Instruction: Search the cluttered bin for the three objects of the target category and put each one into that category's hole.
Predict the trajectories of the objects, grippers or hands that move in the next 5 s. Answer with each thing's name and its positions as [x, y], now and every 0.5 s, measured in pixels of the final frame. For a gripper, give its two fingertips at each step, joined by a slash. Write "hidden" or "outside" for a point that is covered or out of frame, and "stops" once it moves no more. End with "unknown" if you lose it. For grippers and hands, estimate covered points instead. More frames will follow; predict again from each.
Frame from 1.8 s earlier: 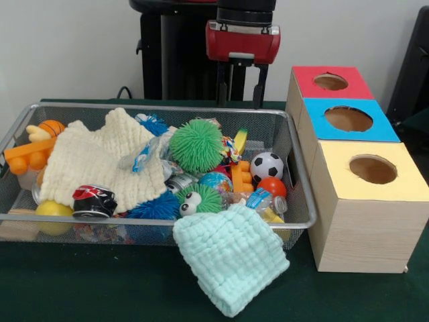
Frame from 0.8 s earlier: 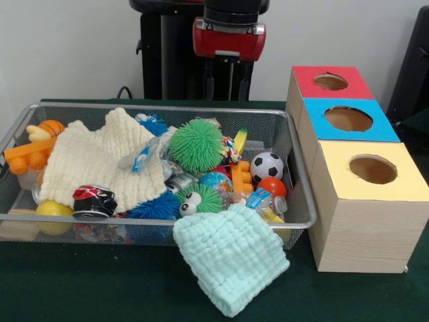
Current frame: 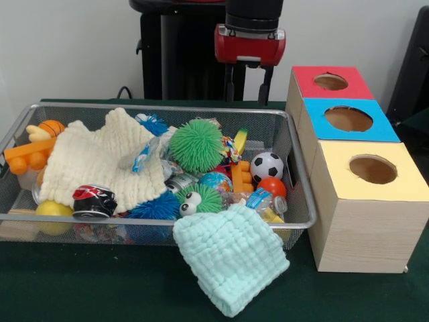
gripper: [254, 105]/[229, 103] [258, 111]/[235, 110] [254, 116]/[231, 115] [252, 121]/[230, 121] [246, 123]/[224, 123] [239, 125]/[218, 125] [240, 131]/[219, 131] [242, 137]/[221, 137] [242, 138]/[222, 139] [240, 139]/[219, 141] [239, 140]/[219, 141]

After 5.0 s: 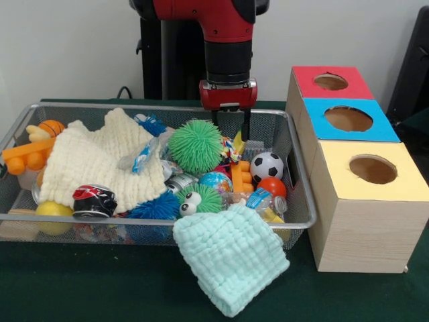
crumpled polka-dot paper: [225, 151] [225, 151] [225, 151] [225, 151] [225, 151] [226, 152] [226, 152] [225, 150] [224, 150] [228, 153] [239, 157]
yellow toy banana: [237, 146] [237, 146] [238, 146] [236, 146] [233, 146] [231, 146] [231, 146] [228, 141] [224, 136] hidden hidden
green spiky puffer ball: [196, 146] [196, 146] [196, 146] [195, 147] [196, 148] [198, 148] [198, 148] [195, 150] [191, 157] [189, 161] [198, 155]
gripper: [239, 140]/[218, 141] [240, 143]/[220, 145] [243, 148]/[224, 150] [240, 147]/[220, 150] [234, 148]/[224, 149] [234, 148]/[224, 149] [234, 148]/[223, 149] [231, 144]/[221, 145] [225, 138]/[214, 139] [222, 134]/[210, 135] [227, 134]/[205, 135]

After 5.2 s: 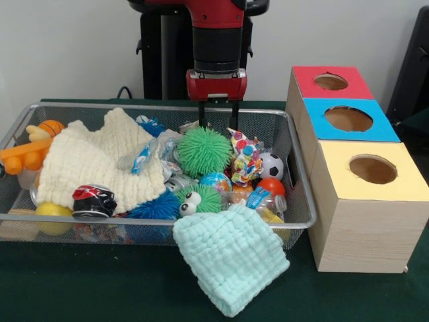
gripper: [227, 134]/[205, 135] [227, 134]/[205, 135] [221, 124]/[199, 124] [222, 113]/[198, 112] [243, 113]/[220, 113] [255, 116]/[233, 117] [257, 123]/[236, 125] [258, 122]/[235, 123] [258, 123]/[235, 124] [250, 120]/[226, 120] [244, 125]/[219, 125]

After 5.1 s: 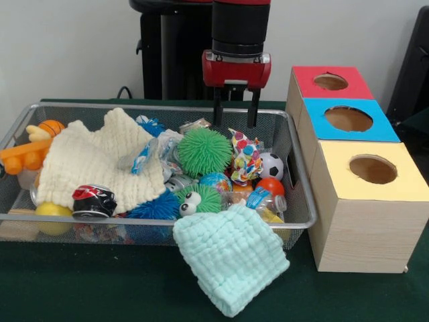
gripper: [243, 127]/[219, 126] [243, 132]/[217, 131] [255, 138]/[229, 138] [259, 140]/[233, 140] [252, 150]/[227, 150] [252, 156]/[228, 156] [246, 155]/[222, 154] [230, 154]/[230, 154] [225, 154]/[225, 154] [228, 155]/[220, 154] [237, 155]/[214, 153]

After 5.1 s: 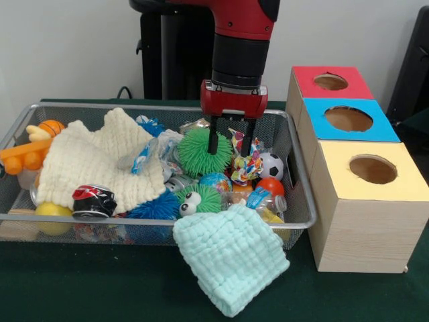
gripper: [237, 155]/[214, 153] [239, 154]/[216, 153] [239, 154]/[216, 153] [239, 152]/[215, 150] [241, 146]/[216, 144] [249, 145]/[224, 143] [251, 143]/[227, 141] stops

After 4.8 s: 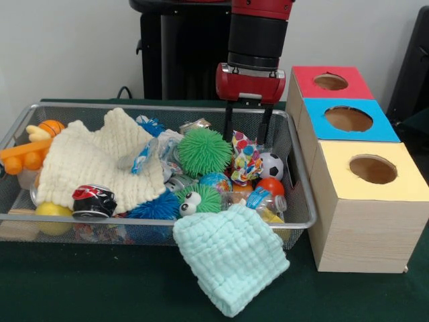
gripper: [253, 142]/[229, 140] [255, 144]/[231, 143] [255, 146]/[231, 145] [255, 146]/[231, 145] [256, 151]/[233, 150] [257, 157]/[234, 156] [258, 161]/[235, 160] [258, 161]/[235, 160] [259, 162]/[236, 161] [256, 161]/[240, 160] [247, 159]/[247, 159]

